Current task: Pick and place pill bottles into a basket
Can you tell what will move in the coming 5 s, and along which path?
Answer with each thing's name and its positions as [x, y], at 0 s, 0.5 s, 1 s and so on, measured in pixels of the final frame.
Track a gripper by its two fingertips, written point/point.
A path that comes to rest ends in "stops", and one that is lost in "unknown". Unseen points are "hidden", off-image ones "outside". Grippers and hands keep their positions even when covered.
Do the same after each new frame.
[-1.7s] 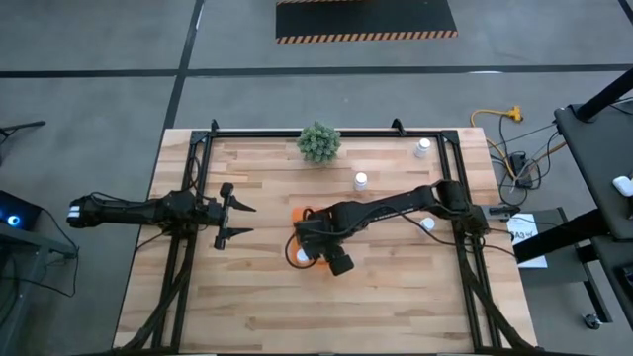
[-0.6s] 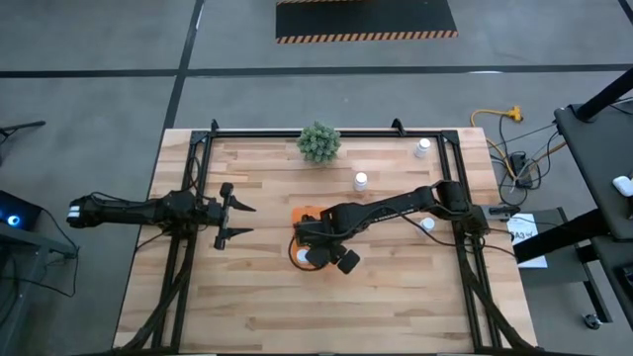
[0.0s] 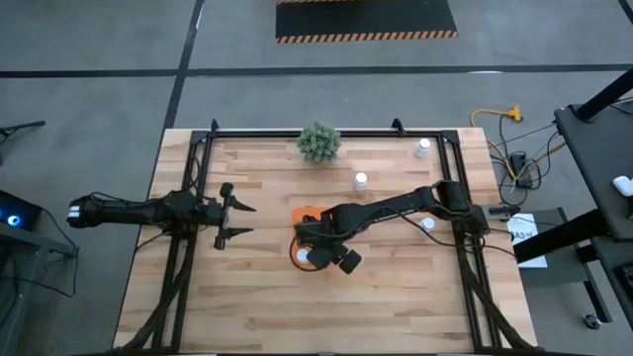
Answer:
right gripper: [319, 258]/[328, 249] [319, 259]/[329, 248] [317, 260]/[331, 247] [318, 256]/[333, 243] [332, 252]/[349, 243] [349, 247]/[368, 244] [381, 229]/[399, 234] [416, 207]/[431, 220] stops

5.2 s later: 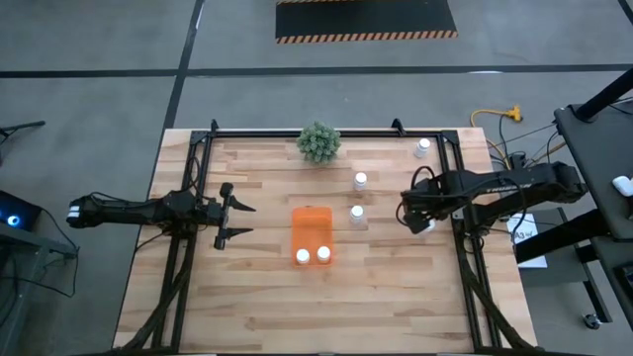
right gripper: [417, 212]/[434, 222] [417, 216]/[434, 225] [417, 219]/[434, 228] [419, 220]/[433, 228] [420, 221]/[433, 228] [420, 222]/[432, 228] [420, 222]/[431, 228] [418, 217]/[429, 224] [419, 207]/[429, 215] [399, 209]/[411, 215] [372, 214]/[385, 216]

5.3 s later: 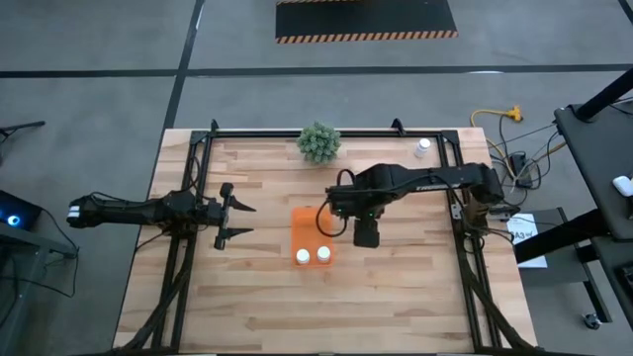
right gripper: [358, 216]/[371, 217] [346, 214]/[359, 214] [335, 212]/[348, 212] [324, 211]/[337, 211] [319, 213]/[332, 213] [315, 214]/[327, 214] [309, 218]/[322, 218] [304, 226]/[317, 225] [301, 233]/[314, 229] [301, 235]/[312, 228] [300, 240]/[311, 233]

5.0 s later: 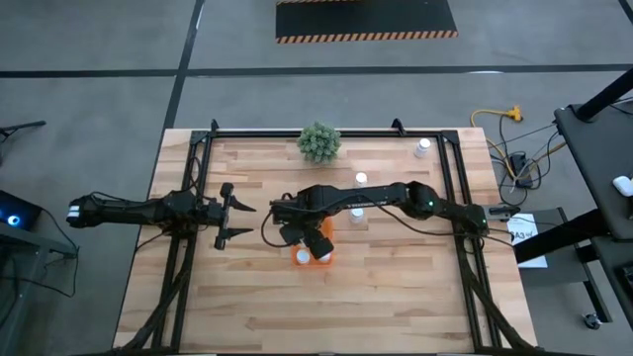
right gripper: [300, 240]/[311, 233] [300, 242]/[311, 235] [300, 242]/[311, 235] [299, 243]/[312, 235] [298, 241]/[314, 231] [303, 235]/[319, 226] [311, 229]/[327, 222] [315, 225]/[334, 220] [332, 222]/[351, 217] [346, 219]/[365, 214] [348, 217]/[367, 209]

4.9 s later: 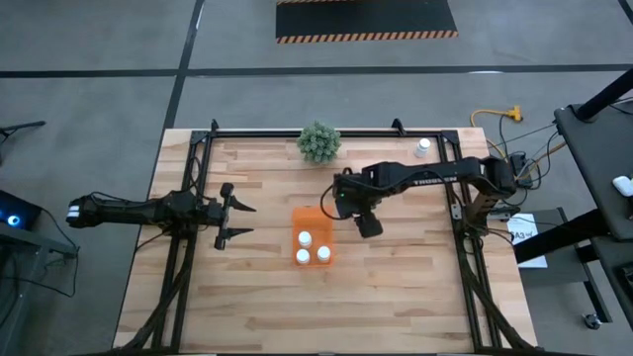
right gripper: [348, 217]/[367, 210] [348, 217]/[367, 209] [348, 216]/[366, 209] [347, 216]/[366, 209] [348, 217]/[365, 210] [350, 217]/[365, 211] [352, 217]/[364, 213] [351, 214]/[363, 210] [350, 211]/[362, 207] [347, 214]/[360, 211] [337, 221]/[349, 217]

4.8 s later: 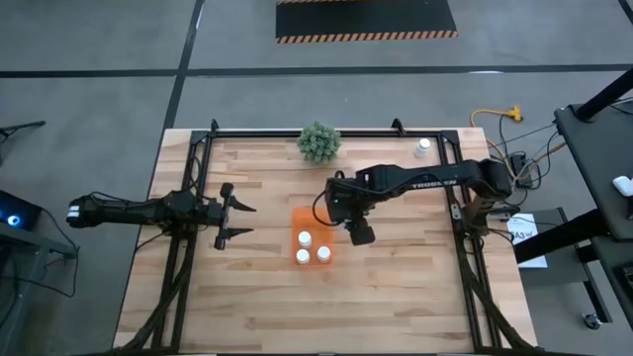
right gripper: [343, 219]/[356, 215] [327, 225]/[339, 221] [318, 235]/[329, 230] [318, 237]/[329, 232] [316, 239]/[328, 235] [316, 240]/[329, 235] [314, 237]/[332, 231] [318, 221]/[337, 220] [323, 196]/[341, 204] [330, 181]/[348, 189] [336, 171]/[354, 179]

